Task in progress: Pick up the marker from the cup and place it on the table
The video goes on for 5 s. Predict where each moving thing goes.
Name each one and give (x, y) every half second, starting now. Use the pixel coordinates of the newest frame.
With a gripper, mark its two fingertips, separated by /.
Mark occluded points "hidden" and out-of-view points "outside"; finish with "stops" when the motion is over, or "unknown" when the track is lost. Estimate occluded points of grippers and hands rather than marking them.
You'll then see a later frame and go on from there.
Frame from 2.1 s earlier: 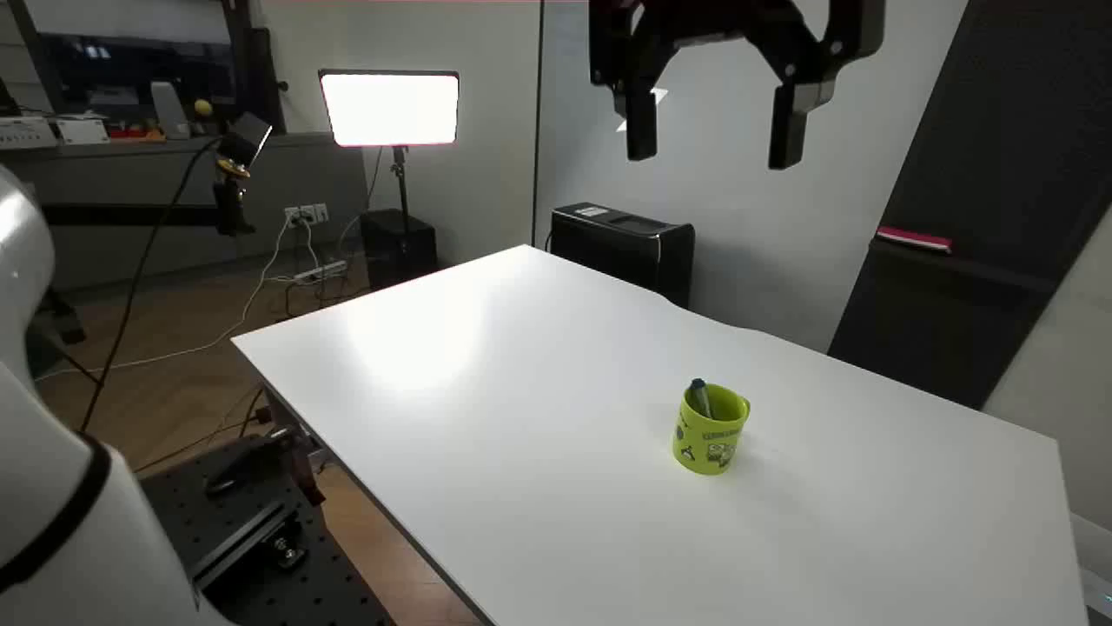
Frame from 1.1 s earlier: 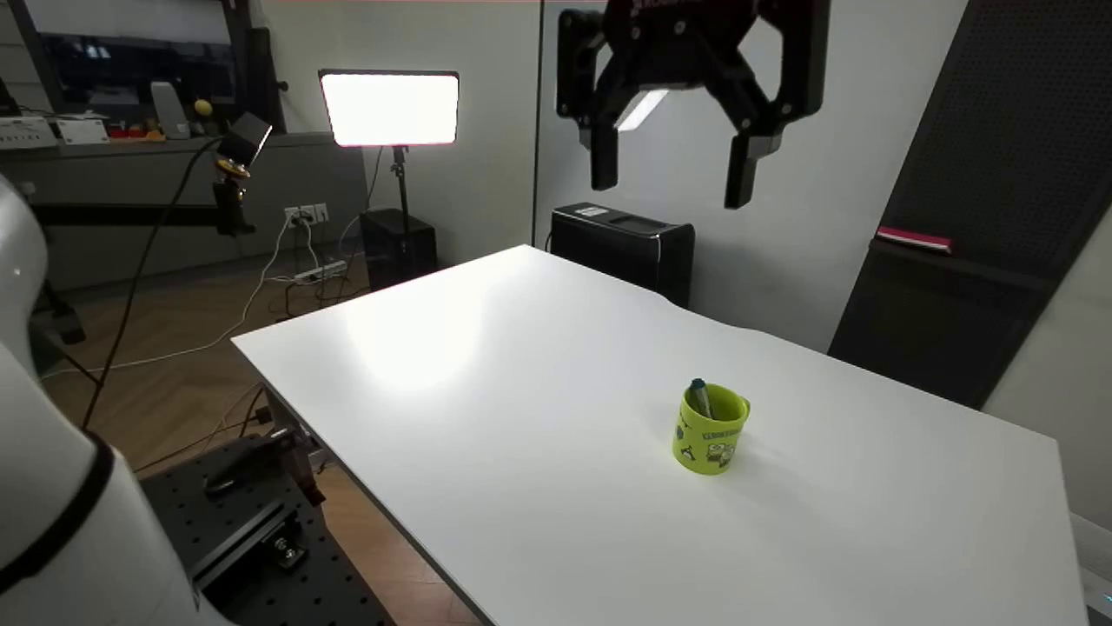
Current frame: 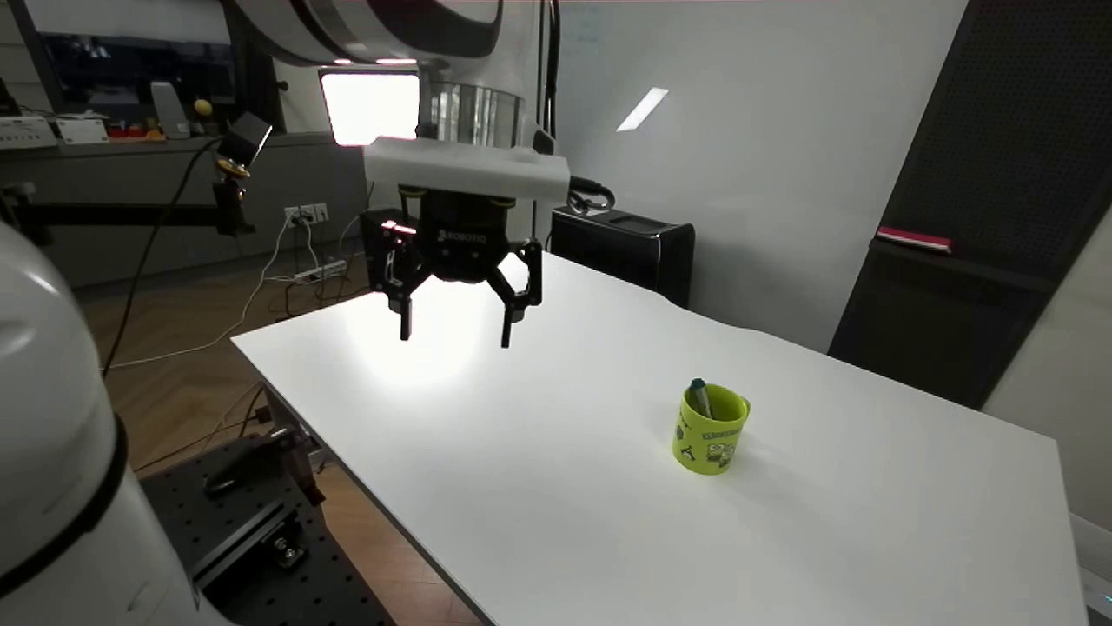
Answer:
gripper: (503, 341)/(413, 335) (509, 375)/(433, 380) (549, 399)/(481, 409) (585, 391)/(520, 400) (616, 391)/(553, 399) (621, 391)/(558, 398) (628, 388)/(564, 396) (679, 373)/(612, 381) (747, 365)/(676, 375) (777, 350)/(712, 363) (760, 357)/(700, 367)

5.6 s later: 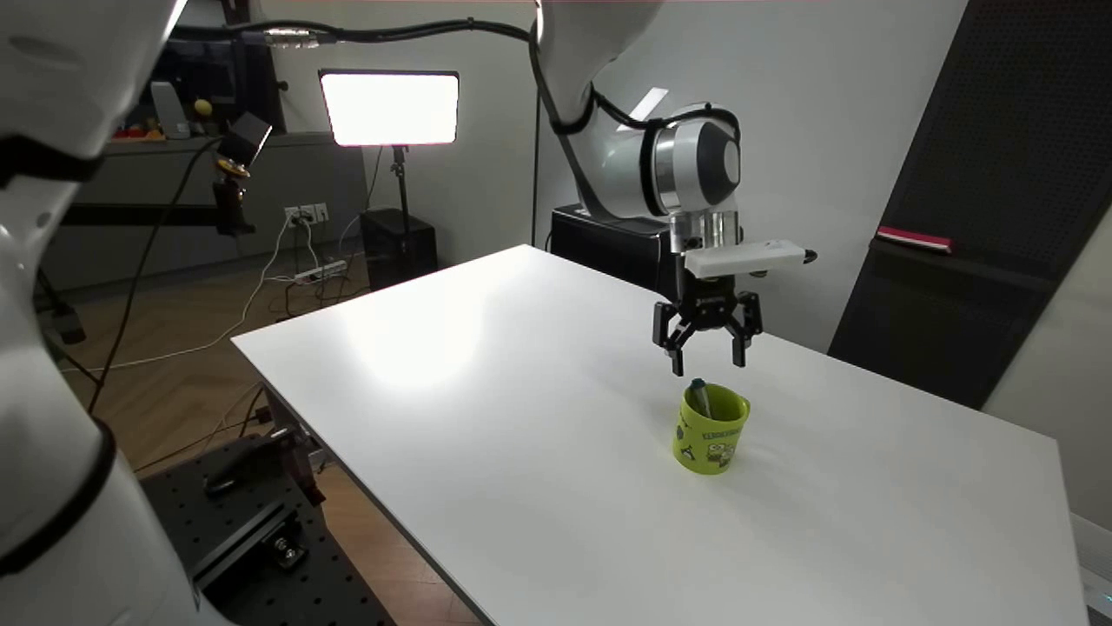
green-capped marker: (709, 419) (709, 419) (709, 419) (709, 419) (709, 419) (710, 419) (712, 419) (719, 418) (729, 408) (735, 384) (720, 348)
gripper: (736, 365)/(681, 374) (738, 373)/(681, 380) (748, 381)/(689, 388) (755, 385)/(696, 392) (760, 382)/(701, 389) (758, 382)/(699, 389) (748, 381)/(692, 388) (730, 383)/(702, 386) (725, 385)/(712, 386) (735, 358)/(720, 360) (730, 314)/(716, 316)

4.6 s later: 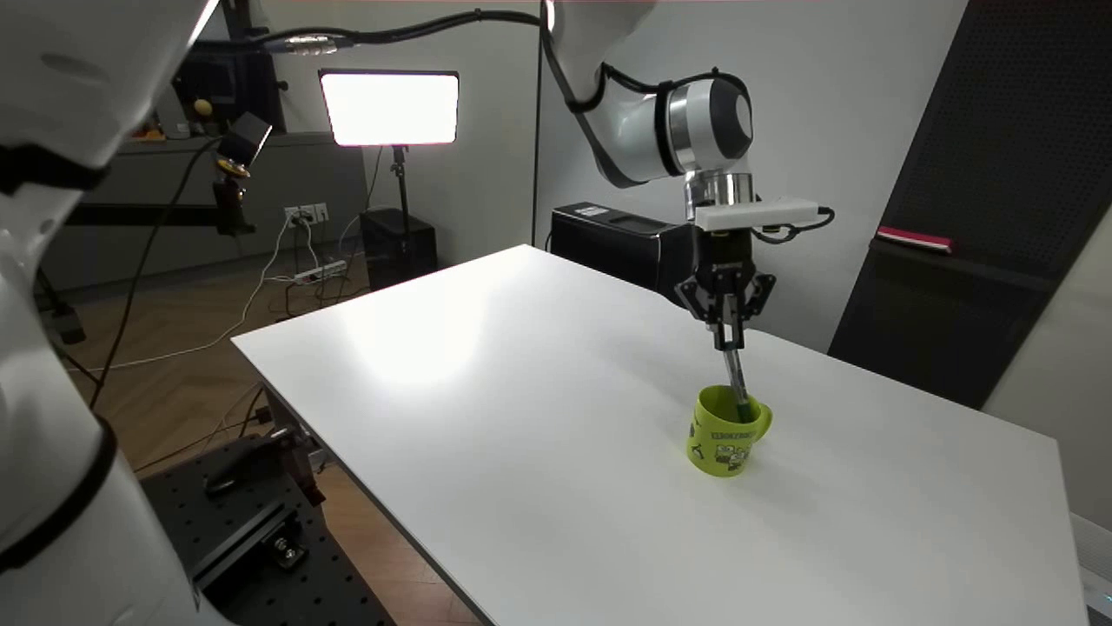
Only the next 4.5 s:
green-capped marker: (737, 379) (715, 340) (691, 307) (650, 312) (626, 325) (602, 338) (594, 348) (595, 360) (593, 366) (588, 368)
gripper: (736, 349)/(722, 351) (727, 306)/(713, 308) (690, 272)/(676, 275) (647, 283)/(635, 286) (611, 301)/(600, 303) (592, 313)/(581, 316) (589, 320)/(578, 323) (594, 327)/(569, 333) (606, 301)/(563, 314) (596, 270)/(551, 278)

